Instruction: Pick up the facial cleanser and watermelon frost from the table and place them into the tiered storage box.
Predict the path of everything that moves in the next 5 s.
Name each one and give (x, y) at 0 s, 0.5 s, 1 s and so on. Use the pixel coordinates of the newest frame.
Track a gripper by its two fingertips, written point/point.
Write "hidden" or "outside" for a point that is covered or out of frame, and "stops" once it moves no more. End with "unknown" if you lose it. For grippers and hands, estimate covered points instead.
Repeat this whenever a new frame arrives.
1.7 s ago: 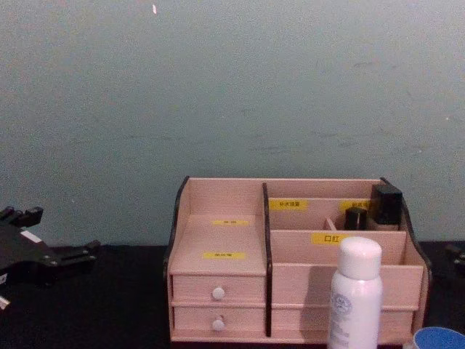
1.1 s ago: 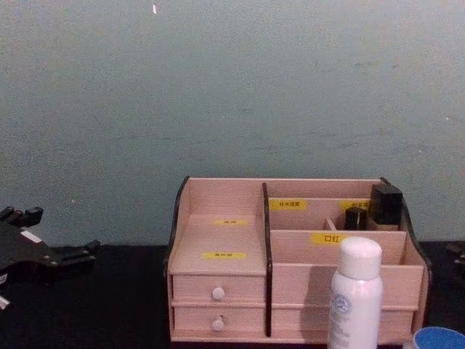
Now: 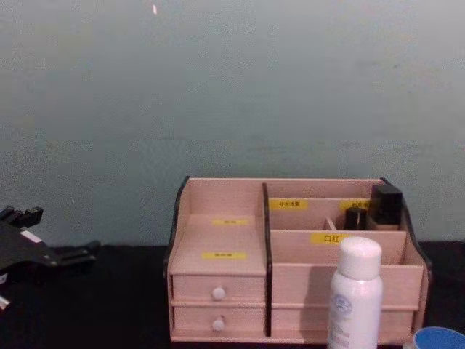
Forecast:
robot's right gripper: outside outside outside (418, 326)/(452, 270) (373, 326)/(407, 279) (343, 321)/(378, 279) (330, 322)/(365, 284) (328, 320)/(364, 284) (330, 317)/(361, 285) (335, 311)/(356, 289) (335, 310)/(356, 288)

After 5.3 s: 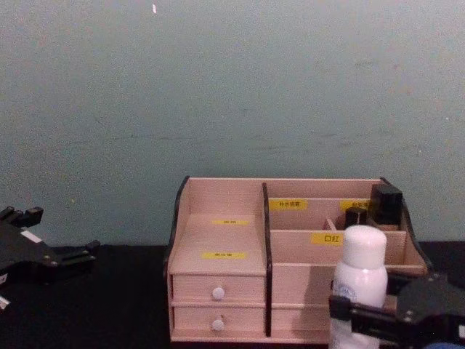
white spray bottle: (359, 301) (357, 239) (351, 174) (336, 156) (320, 159) (313, 162) (310, 176) (307, 193) (307, 201) (307, 200) (304, 206)
robot's right gripper: (336, 304)/(356, 281) (335, 230)/(356, 213) (330, 168)/(352, 157) (315, 150)/(338, 139) (300, 154)/(322, 144) (295, 156)/(317, 146) (291, 172)/(313, 163) (290, 189)/(312, 180) (289, 197)/(311, 188) (290, 197)/(311, 187) (283, 199)/(318, 184)

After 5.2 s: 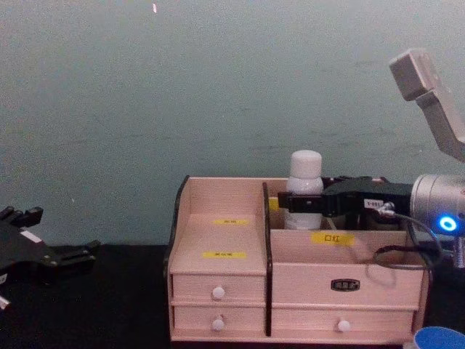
robot's right gripper: (283, 200)/(319, 184) (293, 174)/(331, 158) (328, 173)/(366, 152) (348, 222)/(382, 191) (359, 254)/(395, 223) (441, 279)/outside (447, 299)/outside (458, 330)/outside outside outside (459, 347)/outside

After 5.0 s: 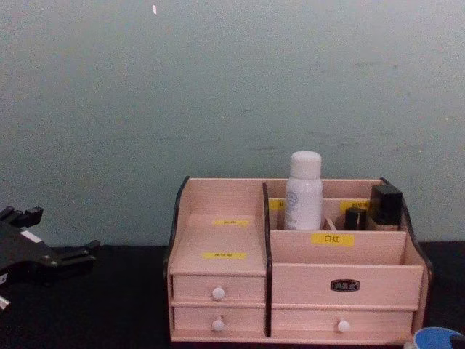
clear jar with blue lid: (434, 348) (434, 348) (434, 348) (434, 348) (434, 348) (433, 348) (433, 348) (415, 335) (386, 311) (346, 284) (290, 251)
robot's right gripper: (459, 347)/outside outside outside/(464, 330) outside/(462, 331) outside/(462, 331) outside/(457, 336) outside/(457, 336) outside/(448, 321) (397, 316)/(412, 285) (342, 275)/(358, 245) (285, 242)/(303, 215)

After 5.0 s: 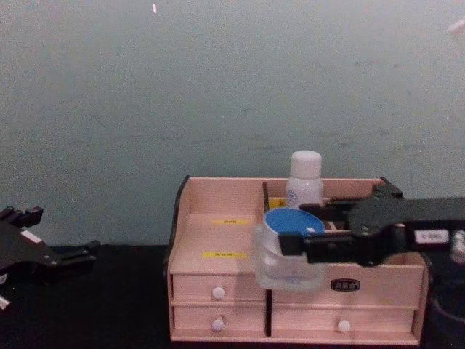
clear jar with blue lid: (290, 251) (253, 228) (242, 224) (230, 220) (223, 225) (224, 227) stops
robot's right gripper: (285, 242)/(303, 215) (246, 219)/(267, 195) (232, 200)/(254, 179) (220, 204)/(244, 186) (215, 214)/(238, 197) (213, 215)/(237, 200) (214, 215)/(238, 200) (213, 218)/(241, 200) (210, 219)/(244, 197) (224, 180)/(259, 157) (275, 185)/(306, 160)

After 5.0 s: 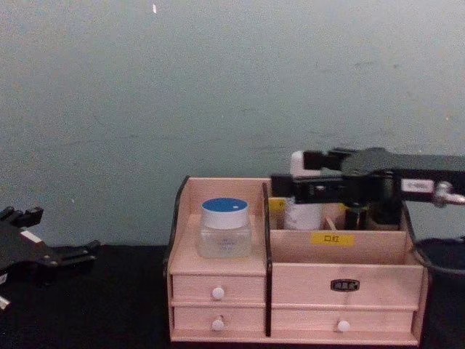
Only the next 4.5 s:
robot's right gripper: (275, 185)/(306, 160) (341, 160)/(378, 145) (456, 131)/outside outside (438, 227)/outside stops

